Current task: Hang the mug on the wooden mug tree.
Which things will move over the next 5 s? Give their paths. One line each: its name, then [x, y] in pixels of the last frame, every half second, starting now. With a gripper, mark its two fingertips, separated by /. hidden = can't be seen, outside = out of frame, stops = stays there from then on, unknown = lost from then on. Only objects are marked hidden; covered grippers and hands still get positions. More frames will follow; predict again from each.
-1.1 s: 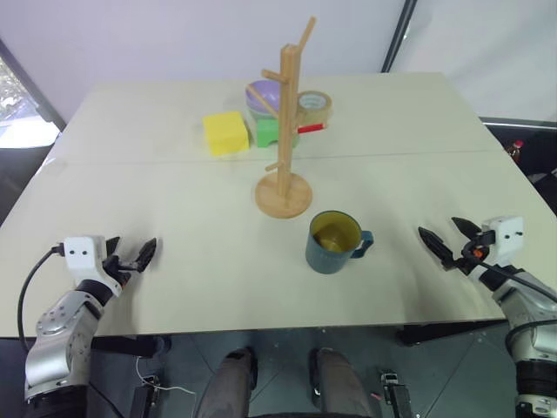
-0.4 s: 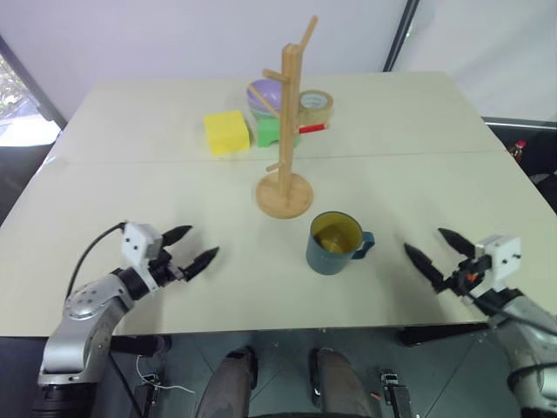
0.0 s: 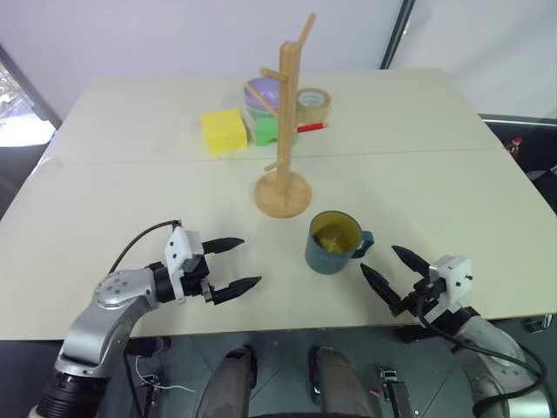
teal mug with yellow interior: [335, 241] [335, 241] [335, 241] [329, 233] [323, 224] [319, 226] [319, 226] [315, 223] [313, 219] [314, 219] [319, 216]
left gripper: [245, 240]/[261, 278] [259, 246]/[274, 290] [259, 248]/[273, 293] [257, 247]/[271, 291] [251, 244]/[266, 287] [241, 239]/[257, 280] stops
right gripper: [392, 246]/[360, 263] [386, 235]/[352, 253] [381, 236]/[350, 252] [370, 242]/[357, 248] [363, 242]/[360, 245] [361, 244]/[355, 250] [350, 256]/[330, 275] [329, 255]/[313, 278] [324, 257]/[308, 278] [316, 257]/[301, 278] [319, 242]/[303, 261]

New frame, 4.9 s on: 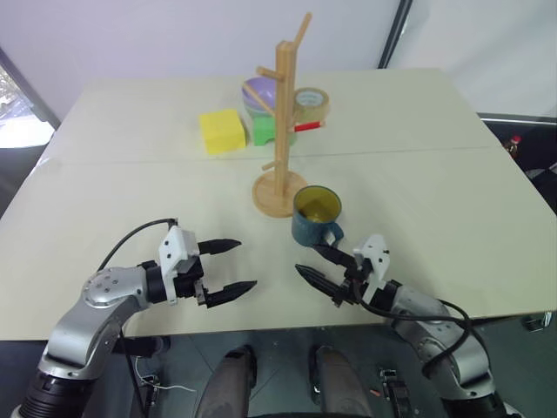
teal mug with yellow interior: [317, 217] [325, 215] [327, 214] [327, 214] [327, 215] [332, 217] [328, 185] [315, 156] [304, 155] [304, 158] [301, 160]
left gripper: [241, 243]/[257, 282] [243, 239]/[259, 279] [246, 234]/[263, 273] [250, 229]/[267, 268] [252, 228]/[269, 266] [246, 222]/[264, 260] [233, 204]/[254, 238] [225, 183]/[249, 216] [219, 176]/[246, 207] [215, 171]/[244, 199] [198, 168]/[230, 190]
right gripper: [312, 245]/[295, 265] [340, 233]/[323, 250] [360, 227]/[336, 241] [369, 222]/[346, 232] [360, 219]/[345, 226] [354, 205]/[348, 210] [348, 160]/[345, 165] [333, 129]/[331, 134] [328, 123]/[325, 132] [346, 112]/[335, 130] [373, 118]/[356, 136]

